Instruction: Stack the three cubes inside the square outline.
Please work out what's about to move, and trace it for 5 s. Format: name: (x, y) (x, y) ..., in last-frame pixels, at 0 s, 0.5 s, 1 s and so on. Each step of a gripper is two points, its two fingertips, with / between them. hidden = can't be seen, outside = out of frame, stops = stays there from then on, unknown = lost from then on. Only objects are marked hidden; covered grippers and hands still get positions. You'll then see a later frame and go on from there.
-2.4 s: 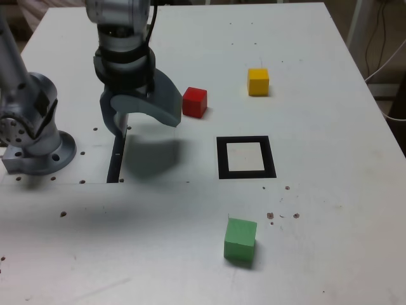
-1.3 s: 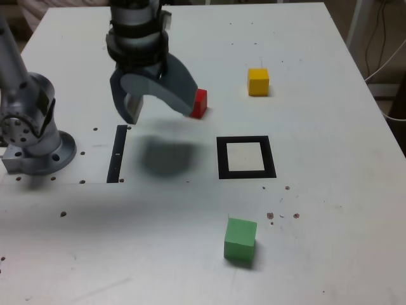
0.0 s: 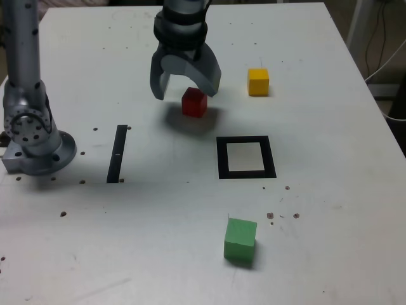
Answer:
red cube: (195, 102) (195, 102) (194, 102) (191, 100) (188, 99) (203, 108) (218, 117) (229, 126) (234, 138) (240, 146) (245, 151)
gripper: (213, 105)/(166, 92) (209, 111)/(172, 98) (201, 108)/(176, 98) (199, 113)/(181, 107) (193, 106)/(182, 103) (207, 100)/(201, 99) (218, 118)/(211, 116) (229, 138)/(222, 136) (238, 149)/(229, 147) (245, 153)/(230, 149) (282, 162)/(229, 148)

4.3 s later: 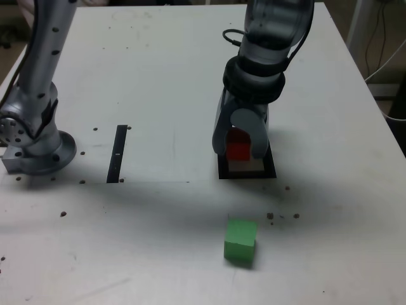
red cube: (238, 144) (243, 149) (247, 152) stops
yellow cube: hidden hidden hidden hidden (258, 82) (258, 82) (258, 82) (258, 82) (258, 82) (250, 85) (237, 91)
gripper: (243, 152)/(229, 148) (270, 160)/(231, 150) (282, 161)/(228, 147) (276, 120)/(221, 109) (294, 56)/(242, 49) (277, 78)/(235, 68) (278, 93)/(243, 85) (264, 90)/(246, 86) (257, 87)/(250, 86) (253, 78)/(247, 77) (237, 95)/(230, 93)

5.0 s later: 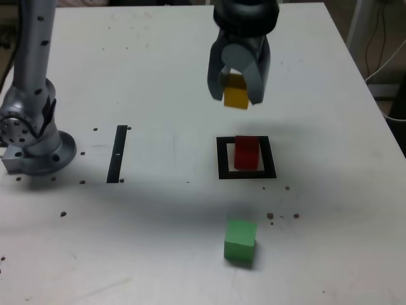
yellow cube: (237, 91) (237, 110) (239, 126) (241, 130) (244, 133) (245, 132) (246, 132) (246, 132) hidden hidden hidden
gripper: (237, 95)/(230, 93) (233, 123)/(226, 121) (239, 131)/(231, 129) (249, 136)/(233, 133) (261, 142)/(236, 137) (287, 139)/(230, 126) (287, 131)/(228, 119) (271, 135)/(204, 121) (274, 213)/(202, 197) (273, 247)/(208, 230) (261, 253)/(206, 236)

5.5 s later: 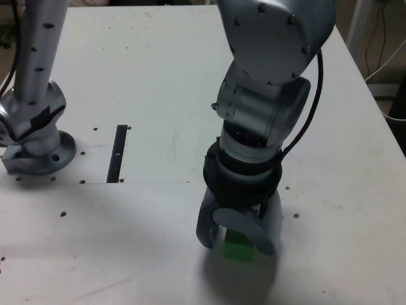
green cube: (240, 240) (237, 200) (233, 160) (232, 124) (239, 105) (244, 108) (245, 114) stops
gripper: (267, 250)/(220, 236) (237, 243)/(218, 238) (233, 212)/(220, 209) (238, 121)/(226, 119) (242, 115)/(230, 112) (249, 118)/(236, 115) (265, 128)/(235, 120) (289, 130)/(230, 115) (254, 104)/(189, 93) (196, 109)/(135, 99) (164, 136)/(107, 125)

